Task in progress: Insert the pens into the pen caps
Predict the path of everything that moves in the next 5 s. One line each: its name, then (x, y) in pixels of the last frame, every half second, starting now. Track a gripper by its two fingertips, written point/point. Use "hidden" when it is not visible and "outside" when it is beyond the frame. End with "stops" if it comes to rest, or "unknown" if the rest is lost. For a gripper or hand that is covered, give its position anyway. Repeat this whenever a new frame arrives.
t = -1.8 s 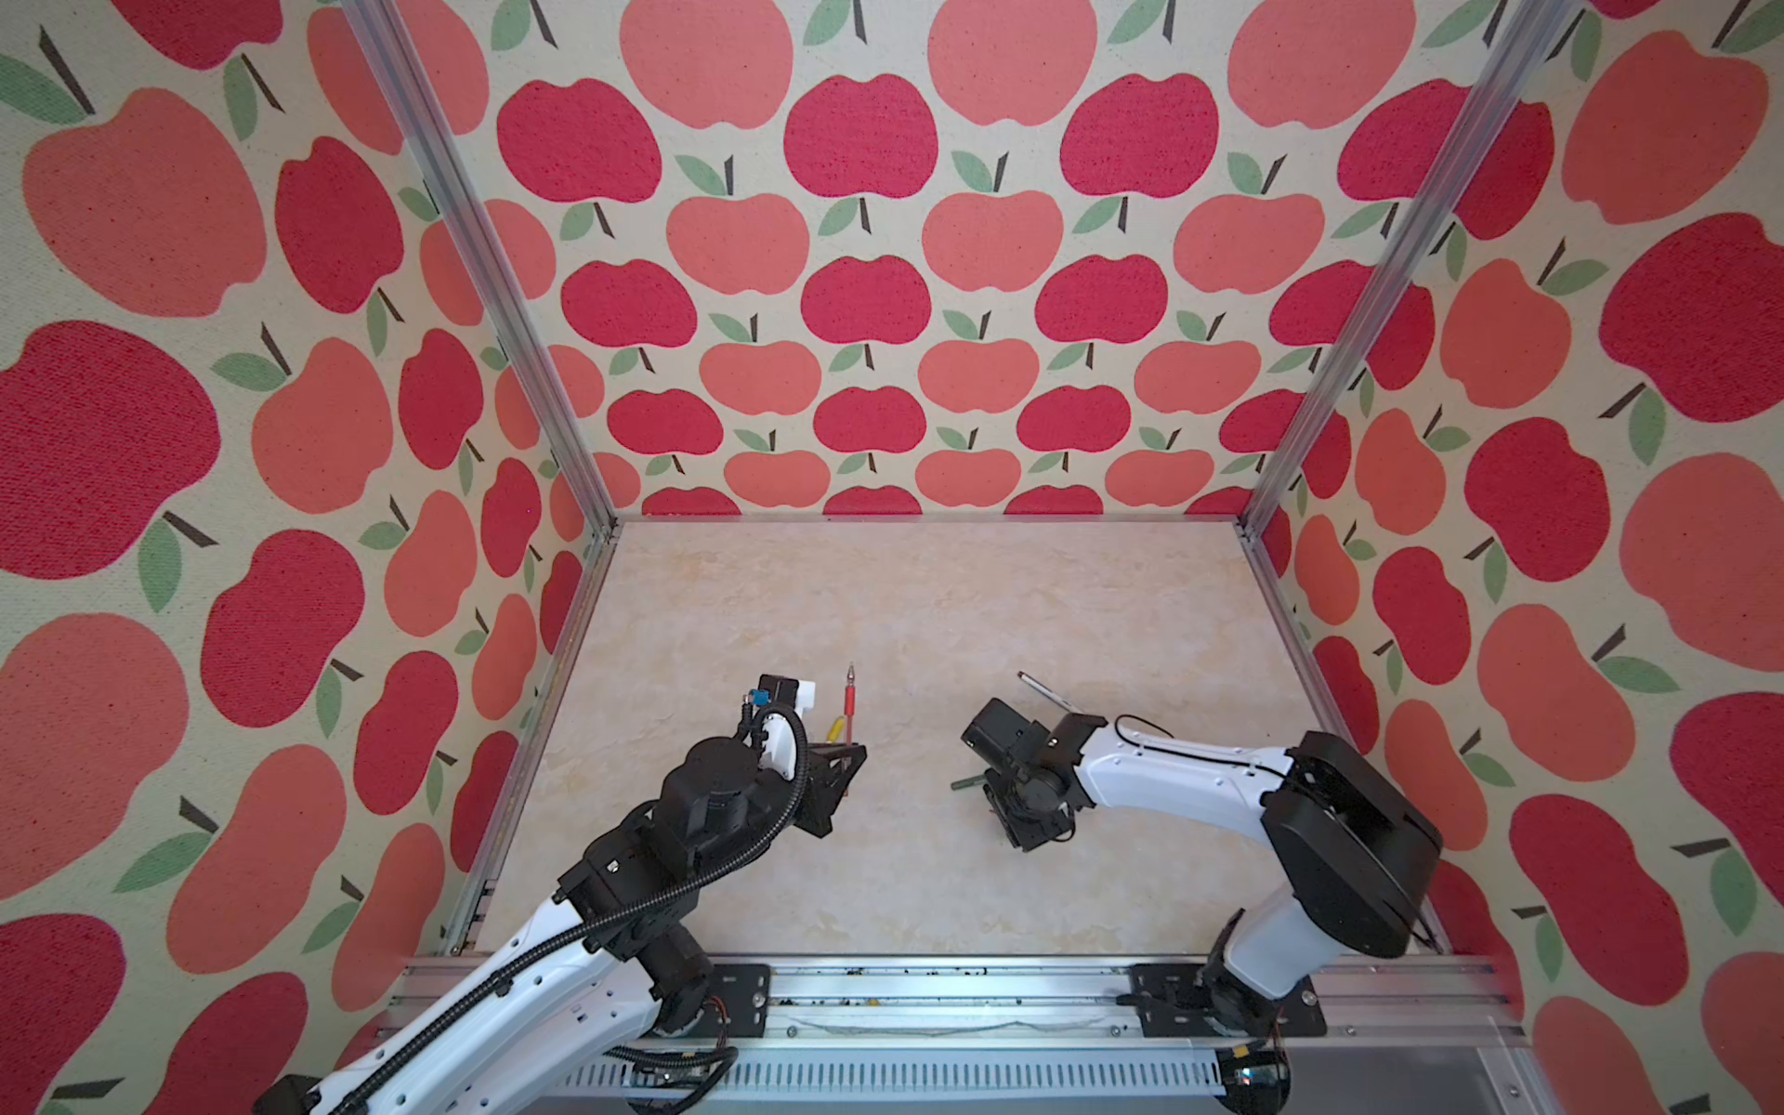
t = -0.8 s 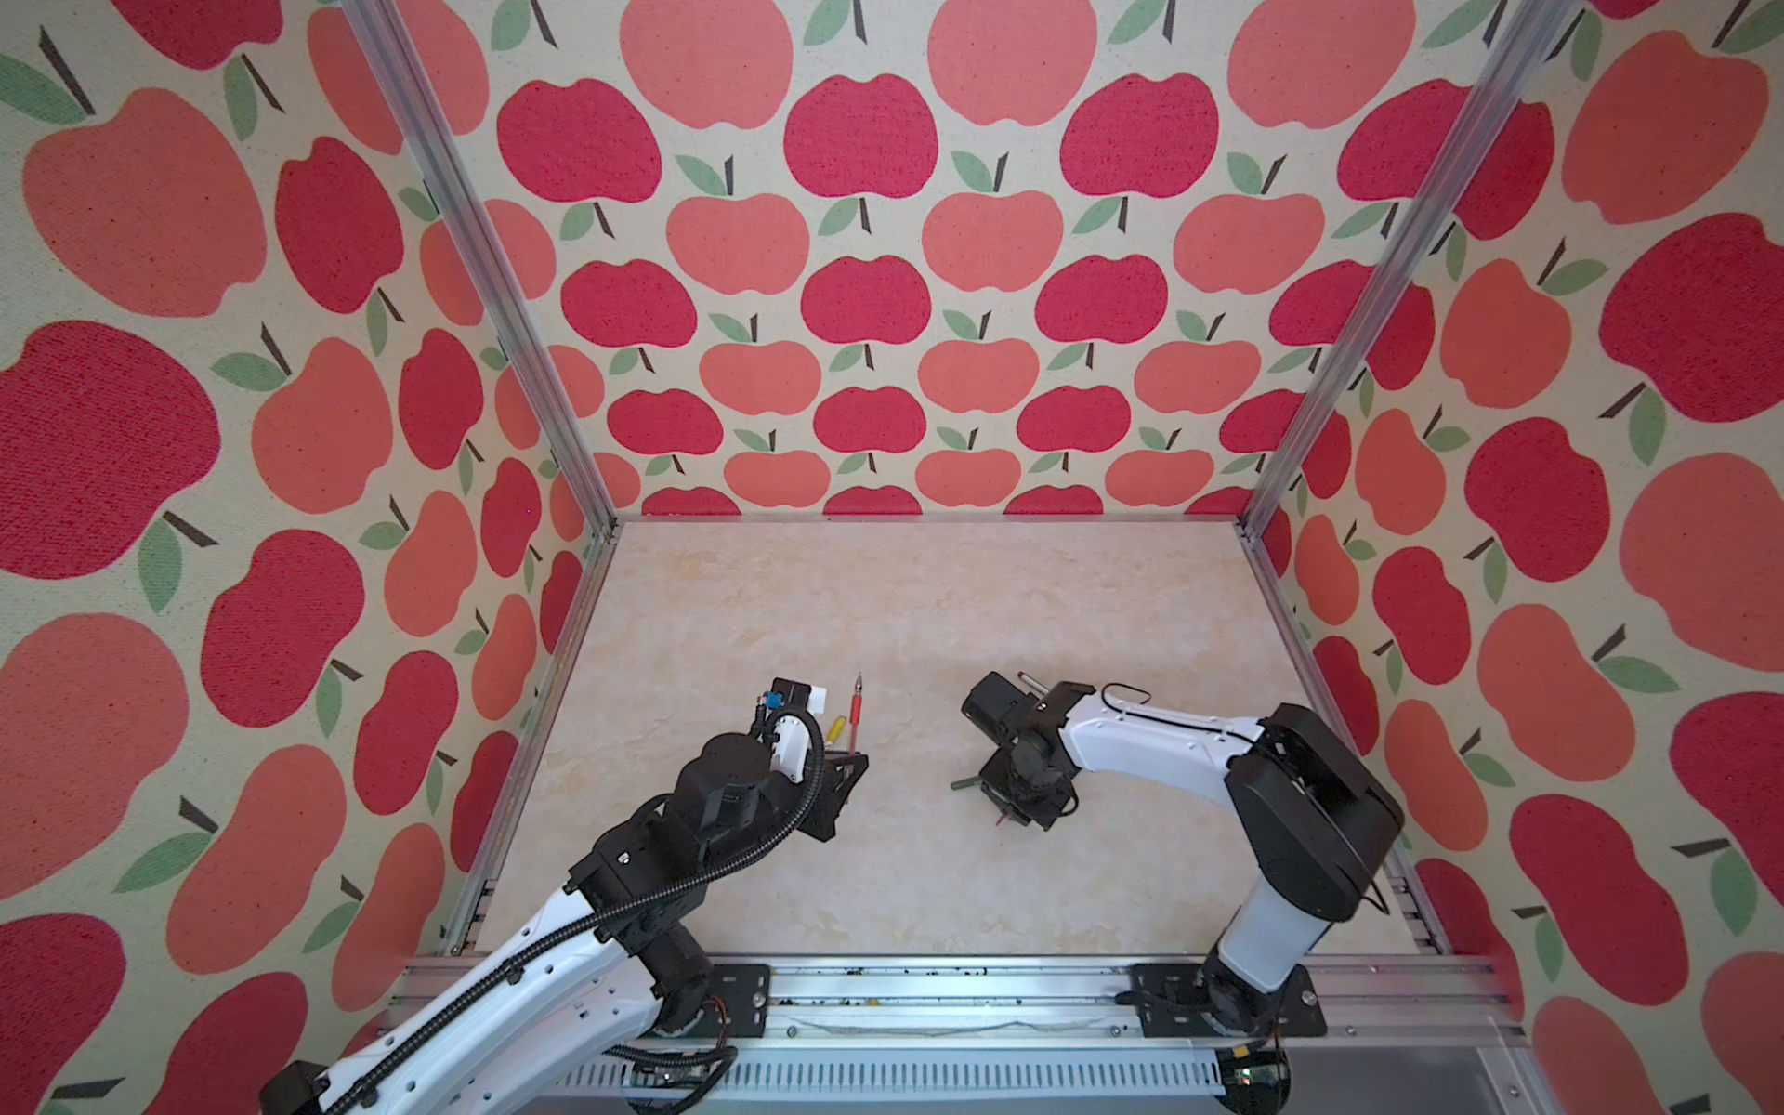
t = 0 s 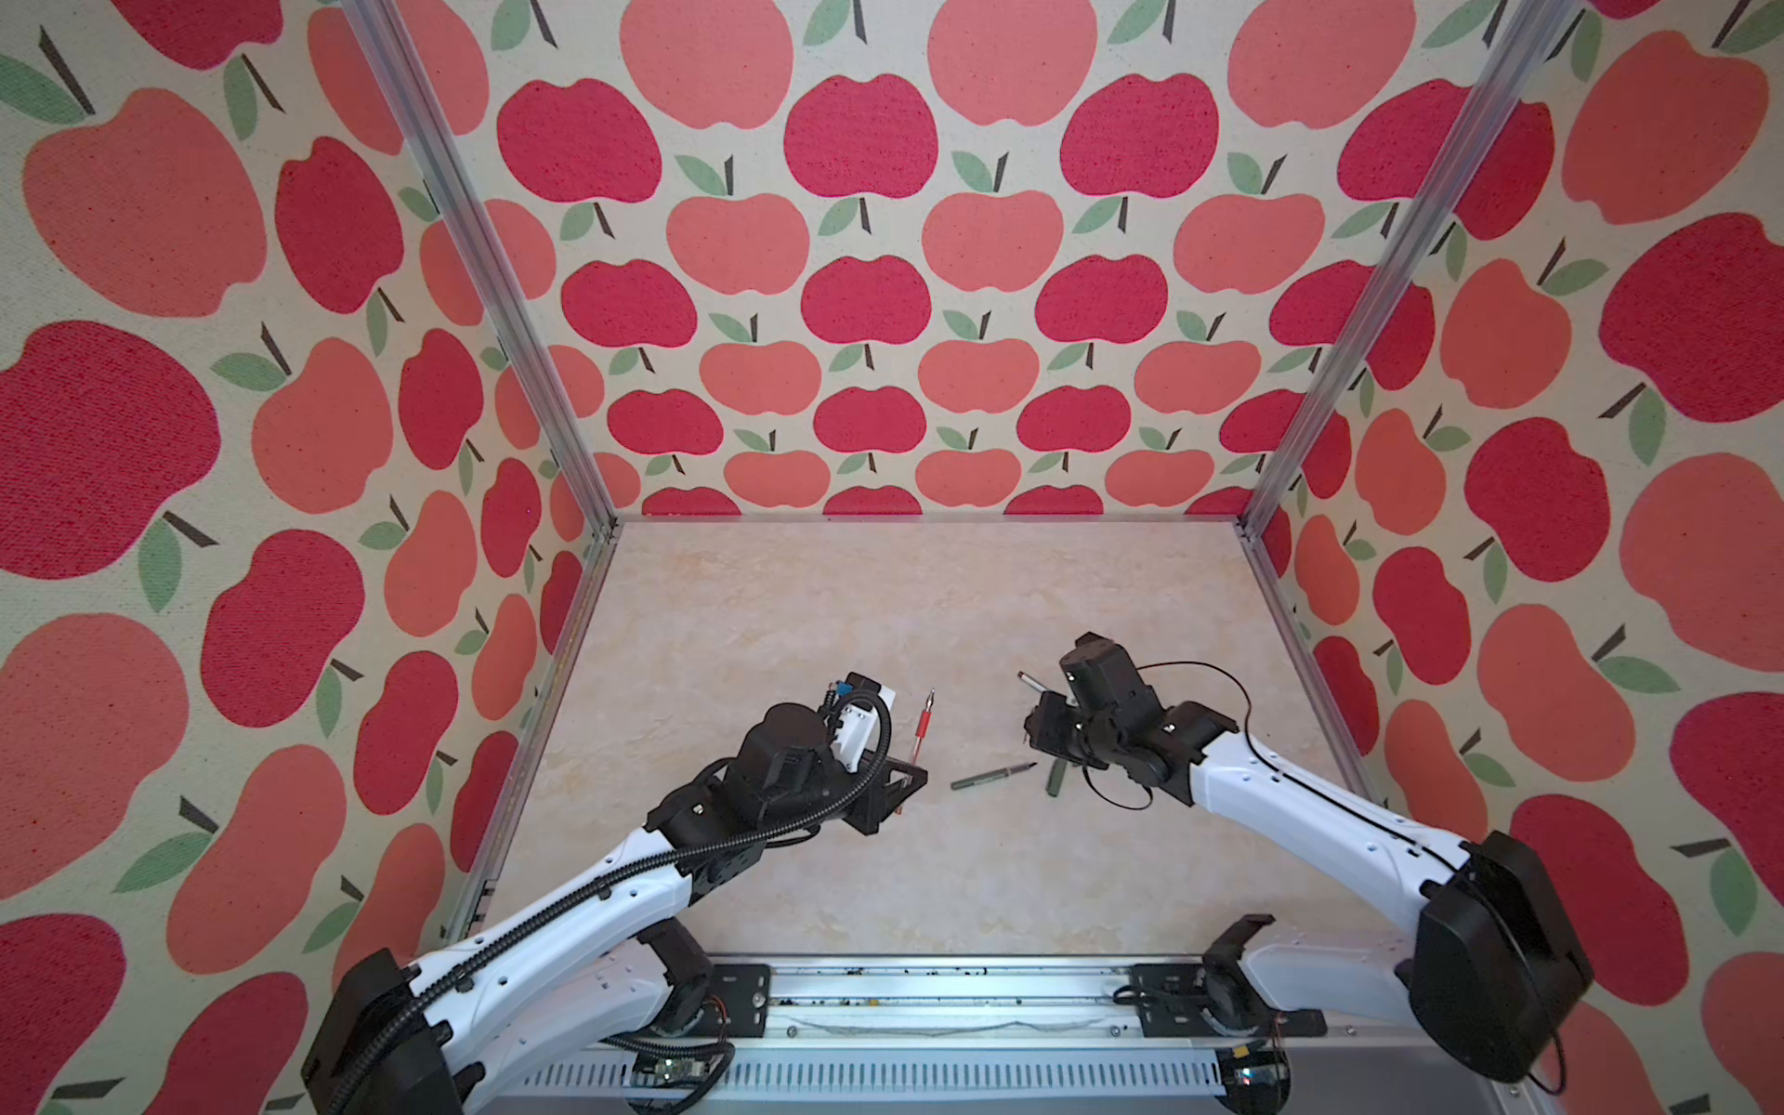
red pen: (914, 750) (929, 750) (885, 715) (846, 718) (839, 722) (839, 725) (841, 723) (839, 719) stops
left gripper: (928, 778)/(920, 767) (943, 778)/(935, 767) (904, 743)/(897, 734) (868, 746)/(863, 735) (861, 750)/(855, 739) (862, 751)/(856, 741) (863, 748)/(857, 739) (861, 744)/(856, 736) stops
right gripper: (1023, 725)/(1031, 736) (1017, 679)/(1023, 690) (1005, 656)/(1016, 670) (958, 711)/(976, 725) (941, 732)/(962, 745) (949, 735)/(968, 748) (965, 710)/(984, 724) (970, 680)/(992, 694) (962, 712)/(983, 733) stops

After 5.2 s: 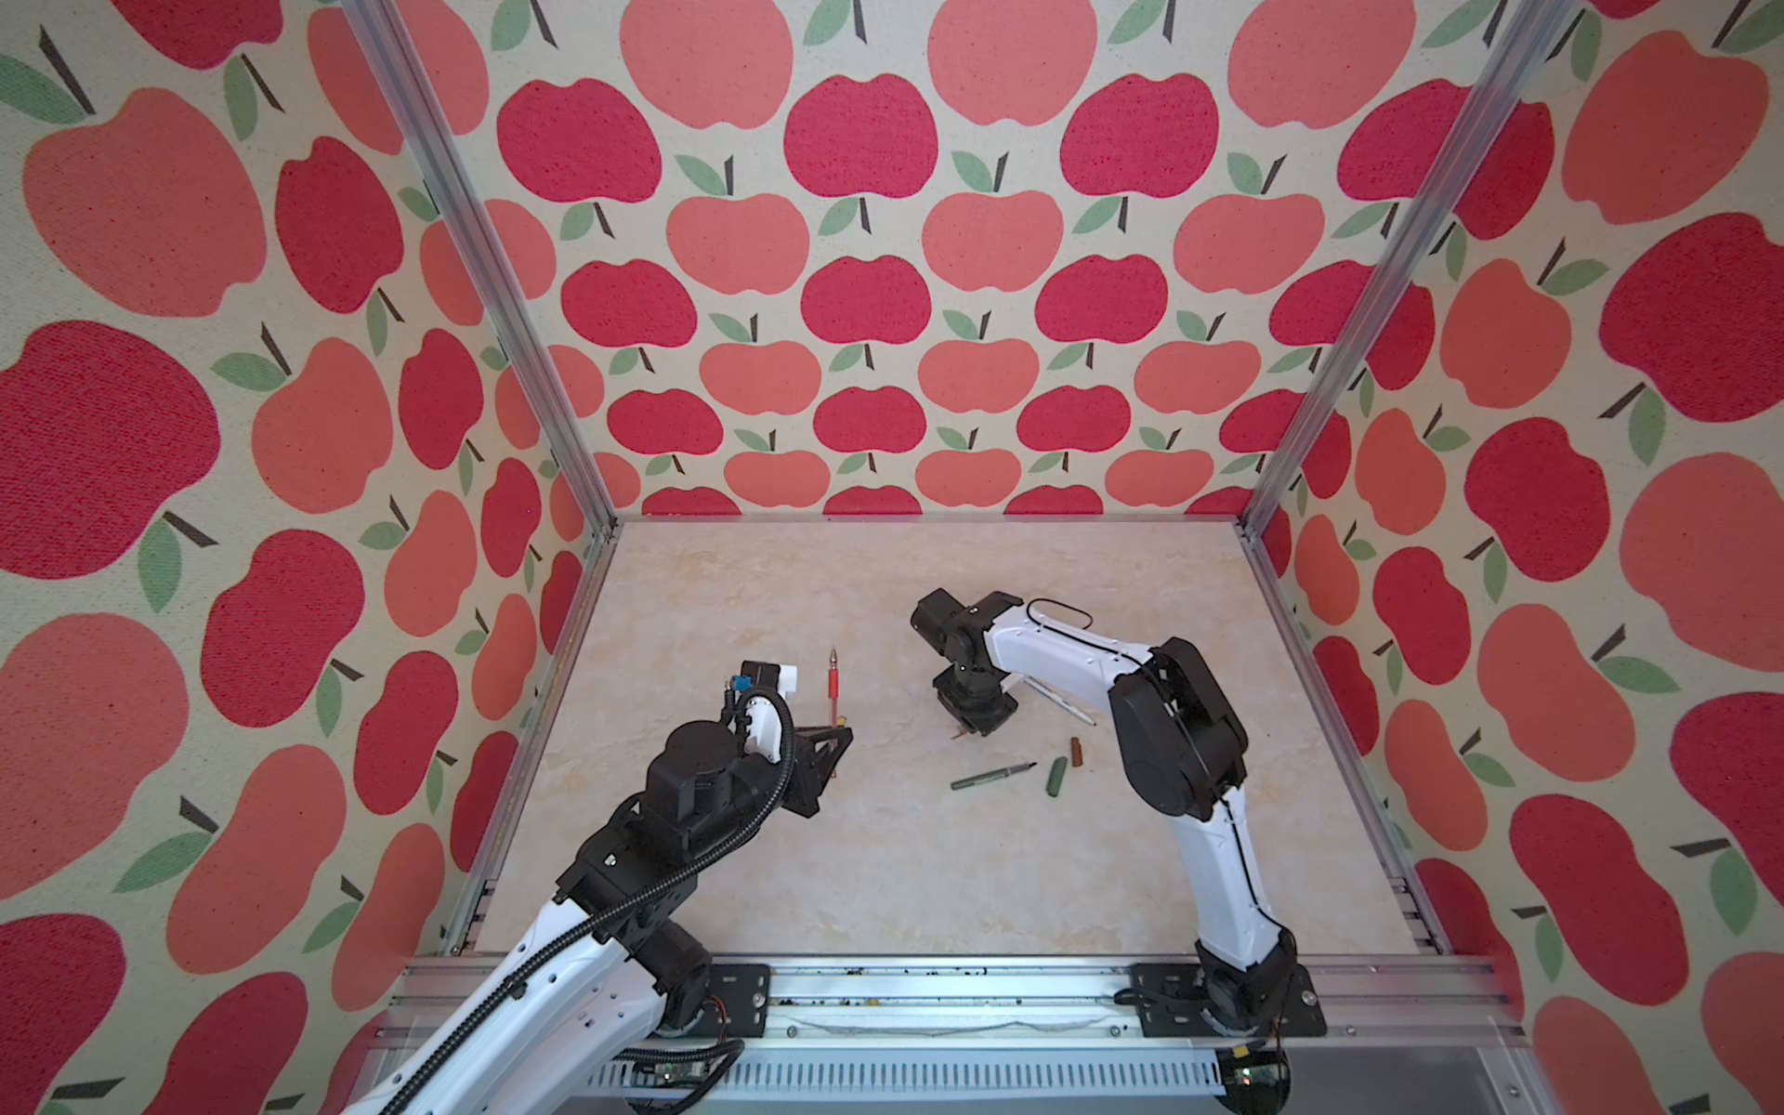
red pen: (833, 708) (841, 714) (871, 728) (912, 738) (944, 737) (961, 730) stops
translucent red pen cap: (964, 733) (968, 725) (980, 700) (988, 666) stops
left gripper: (853, 736)/(847, 728) (861, 740)/(854, 732) (888, 754)/(881, 744) (926, 766)/(922, 755) (958, 764)/(955, 754) (975, 755)/(971, 747) stops
right gripper: (967, 725)/(978, 733) (968, 715)/(979, 724) (976, 689)/(986, 697) (984, 651)/(991, 660) stops

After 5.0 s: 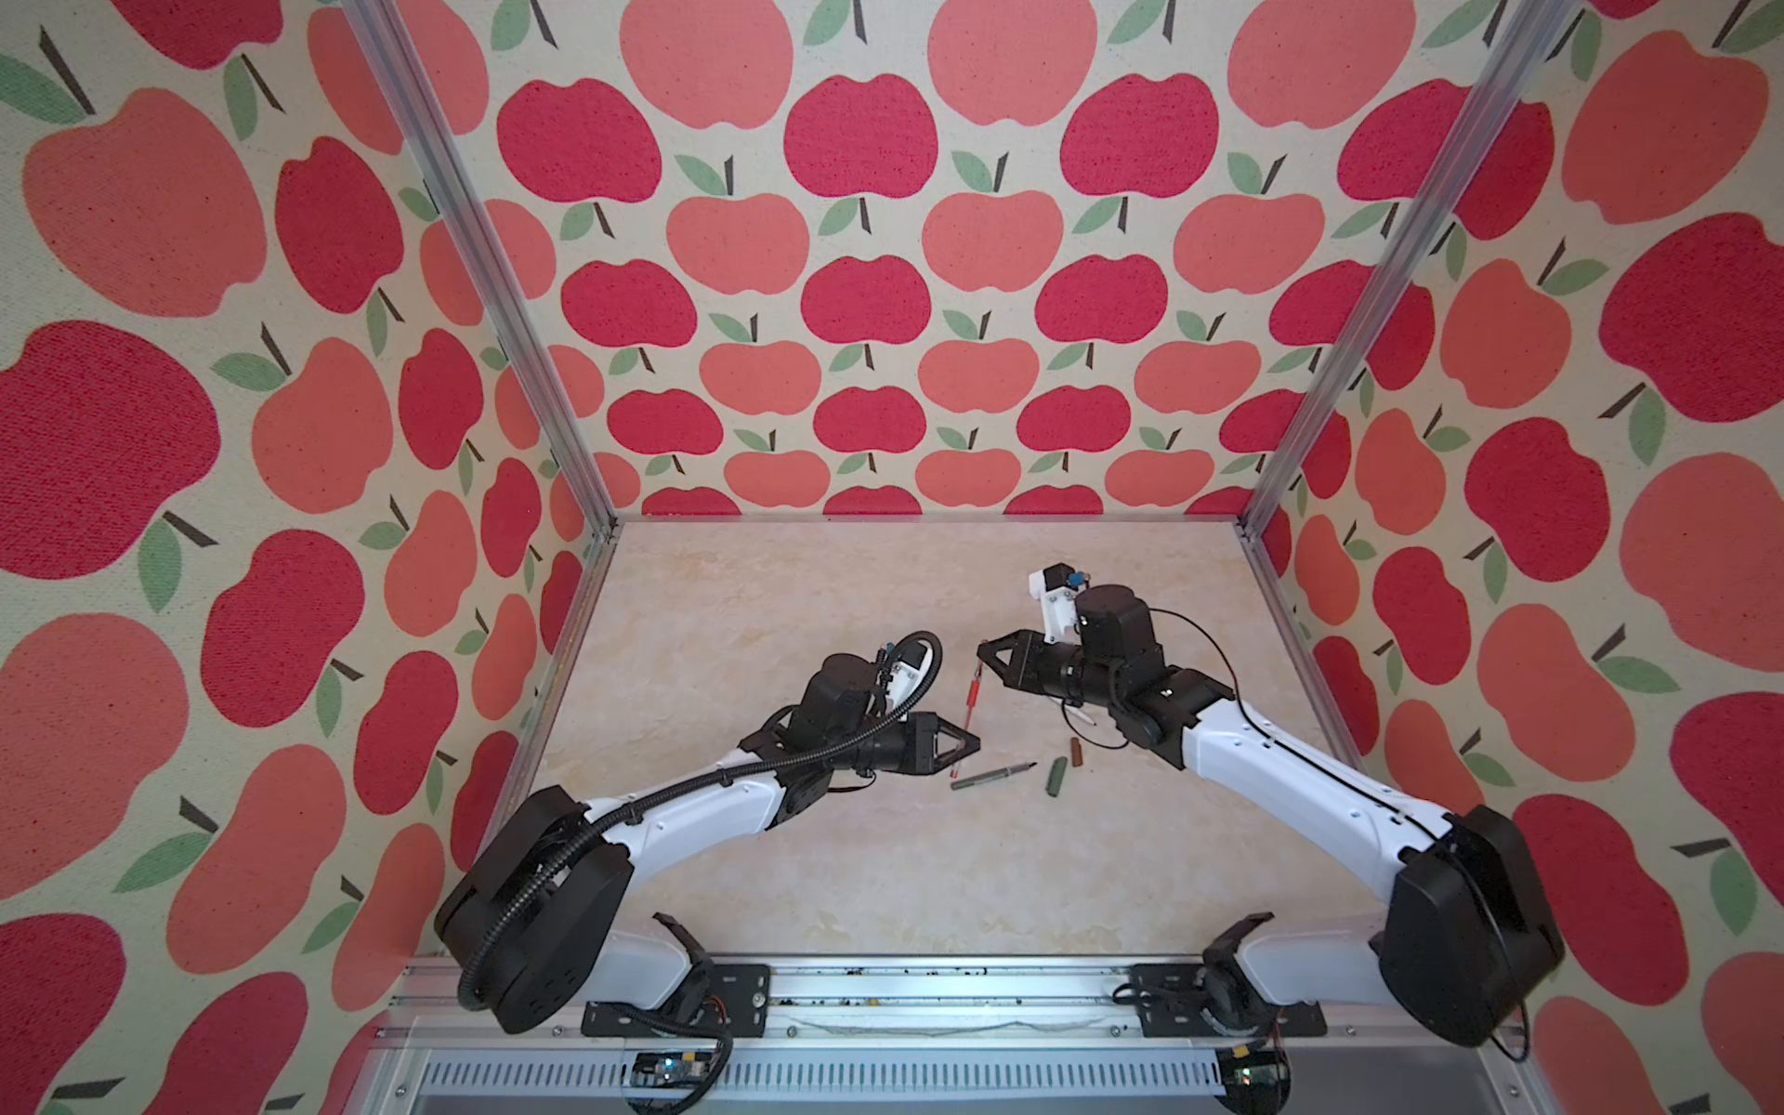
left gripper: (981, 747)/(976, 739) (981, 747)/(976, 739) (984, 749)/(978, 741) (984, 750)/(978, 741) (984, 747)/(978, 739) (984, 744)/(978, 736) (980, 738)/(974, 730) (970, 736)/(964, 728) (956, 739)/(948, 728) stops

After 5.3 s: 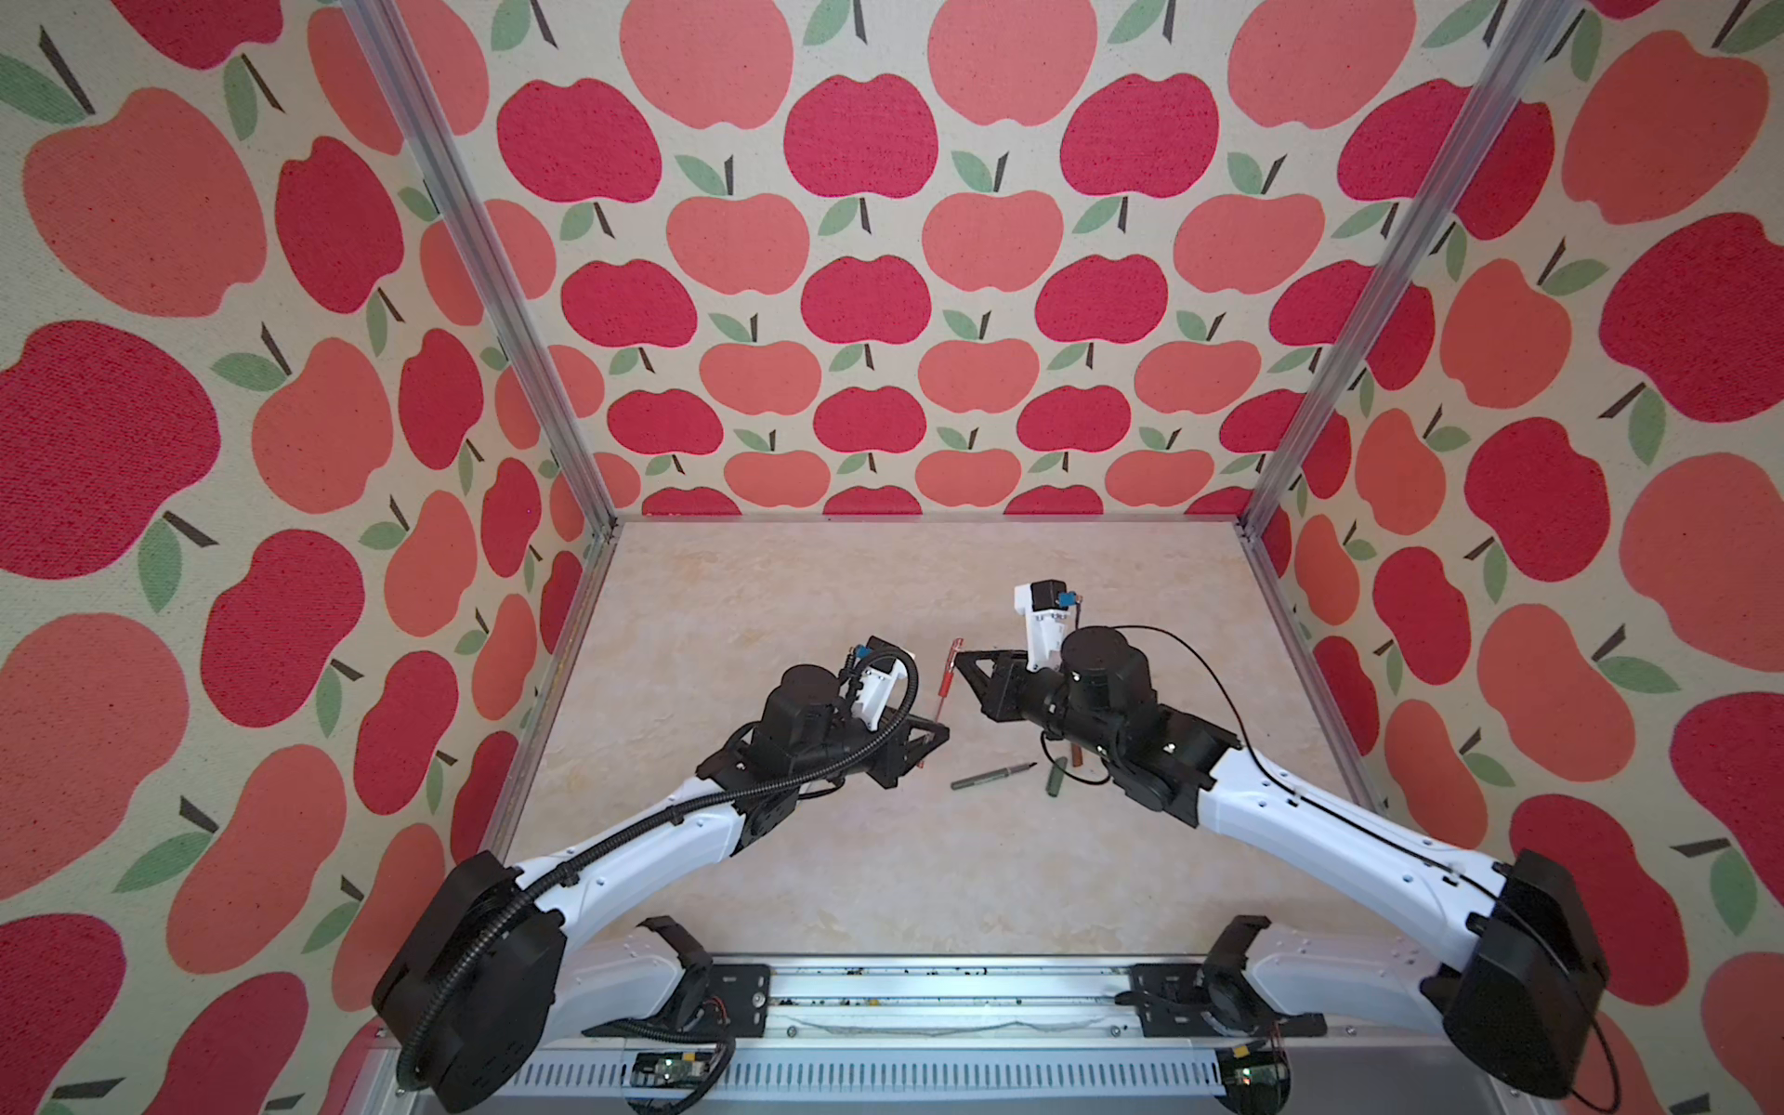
translucent red pen cap: (953, 655) (953, 644) (973, 668) (983, 682) (984, 687) (980, 686) (965, 679) stops

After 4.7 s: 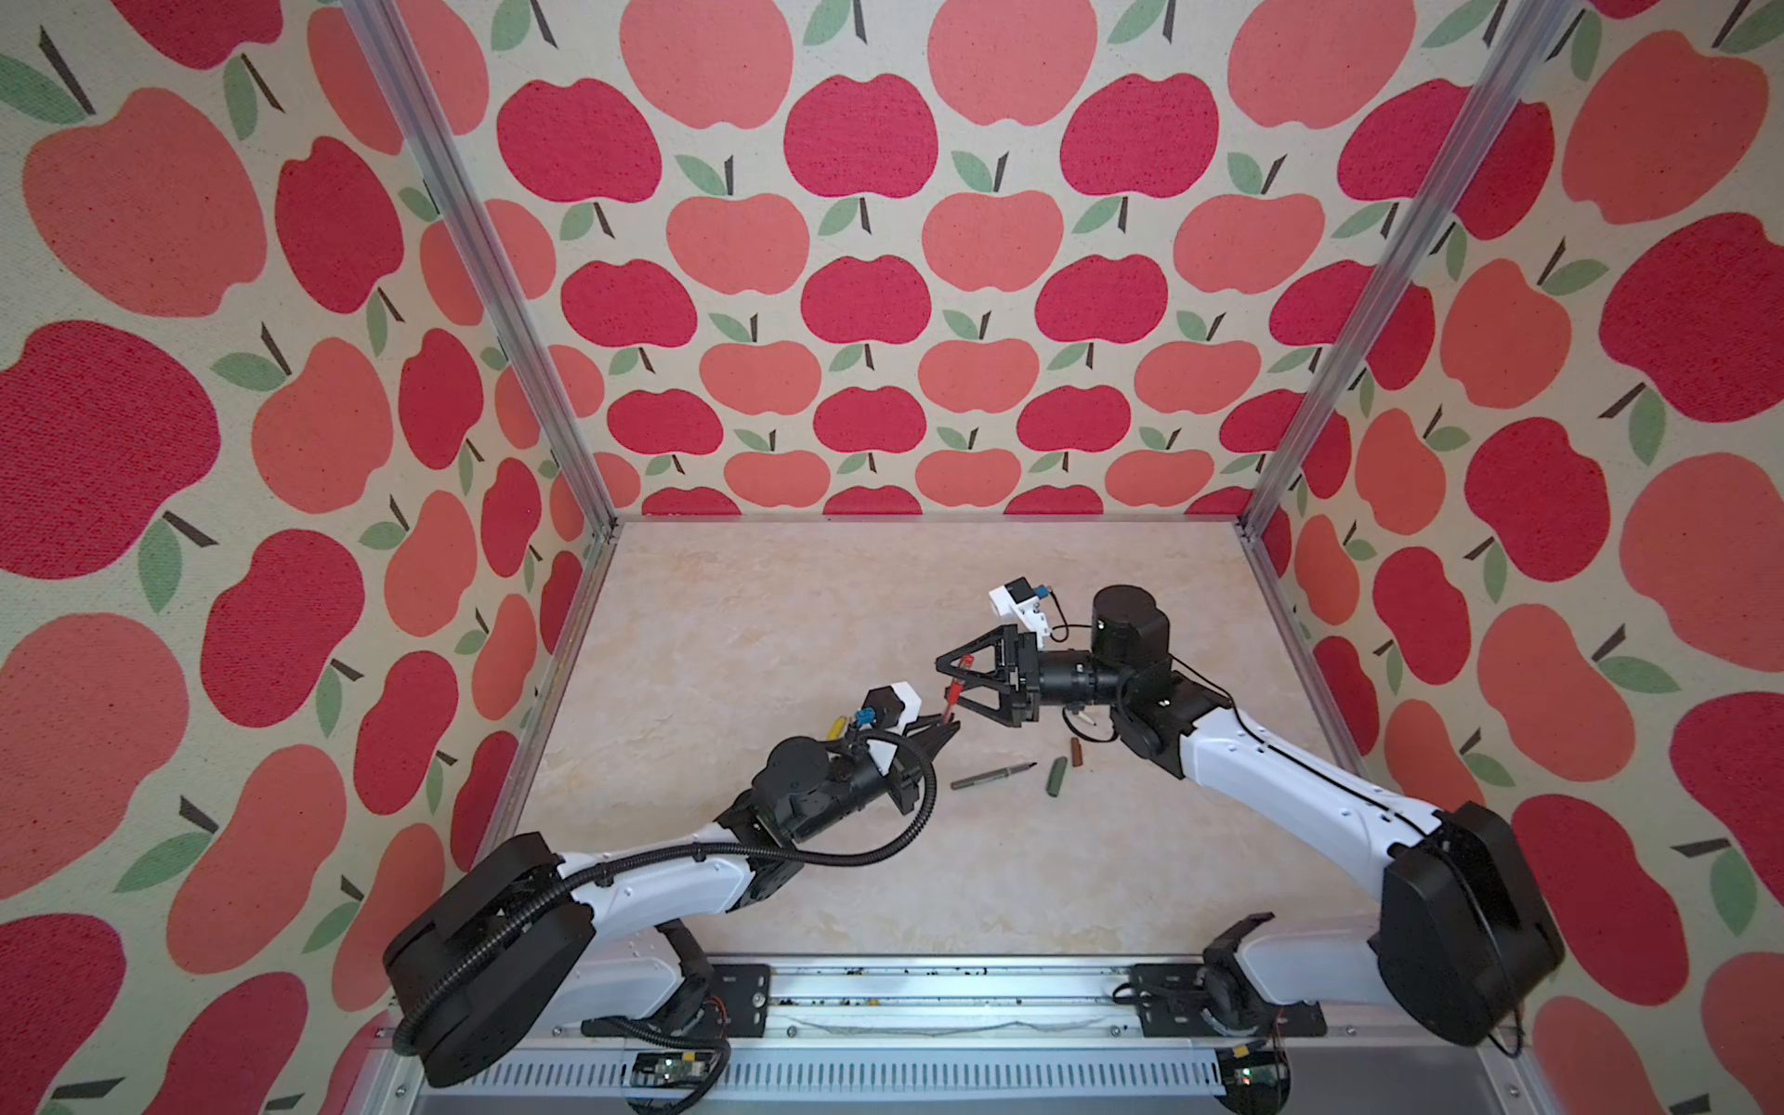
red pen: (945, 714) (949, 723) (953, 732) (953, 740) stops
translucent red pen cap: (959, 666) (967, 675) (975, 684) (982, 697) (984, 702) (987, 705) (987, 716) stops
left gripper: (959, 725)/(948, 716) (961, 734)/(950, 726) (964, 743)/(953, 735) (961, 753)/(950, 741) (948, 753)/(937, 741) stops
right gripper: (937, 658)/(956, 697) (930, 641)/(948, 673) (924, 624)/(940, 650) (918, 649)/(943, 669) (914, 677)/(951, 694) (914, 689)/(953, 705) (914, 703)/(960, 716) (912, 715)/(962, 725) (909, 722)/(958, 730) (904, 726)/(952, 735) (924, 674)/(964, 689)

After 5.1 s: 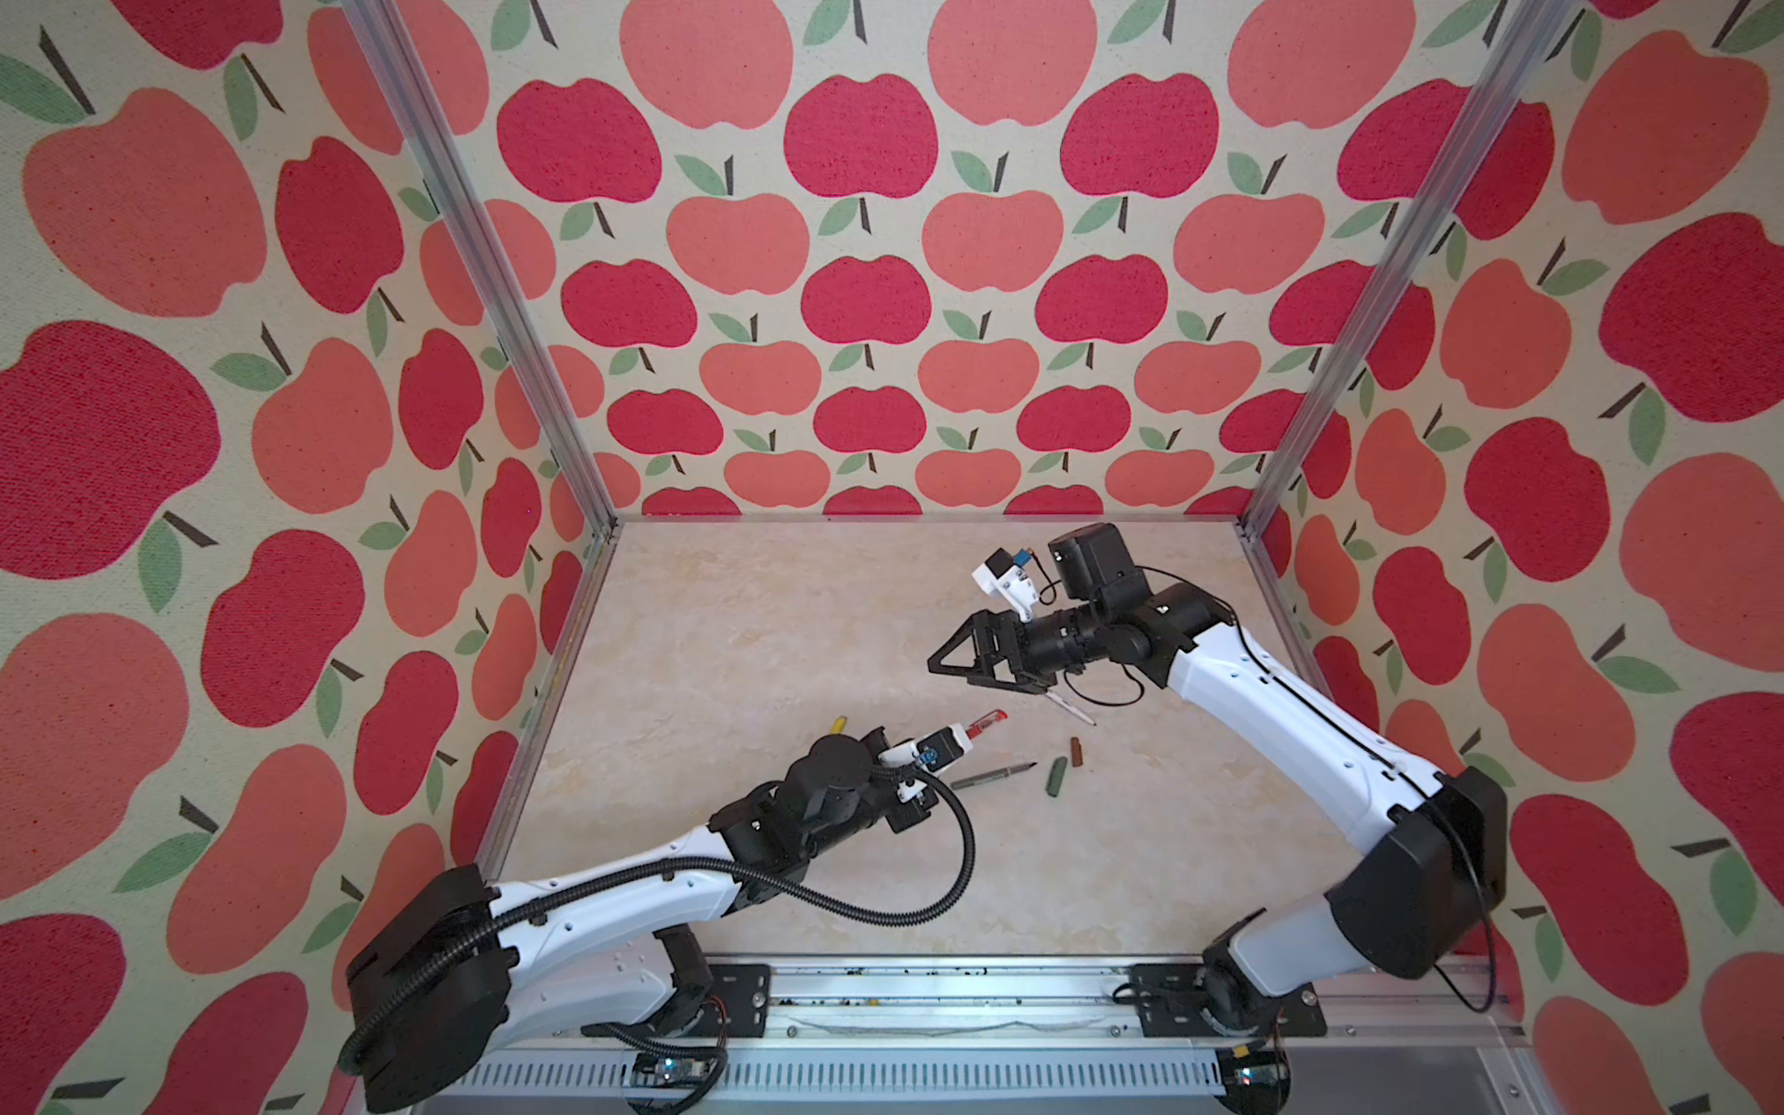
red pen: (945, 747) (917, 733) (855, 771) (850, 790) stops
translucent red pen cap: (990, 719) (942, 686) (865, 727) (858, 748) (856, 753) hidden hidden hidden (853, 764) stops
left gripper: (942, 761)/(931, 750) (917, 772)/(903, 761) (860, 803)/(846, 801) (852, 817)/(838, 817) (852, 815)/(833, 814) (861, 790)/(833, 788) (925, 784)/(905, 768) (961, 796)/(946, 775) (978, 794)/(967, 769) stops
right gripper: (928, 663)/(967, 680) (987, 638)/(1020, 658) (1026, 665)/(1057, 696) (1029, 672)/(1059, 702) (1030, 675)/(1061, 704) (1039, 677)/(1070, 713) (1087, 699)/(1113, 730) (1117, 710)/(1143, 738) stops

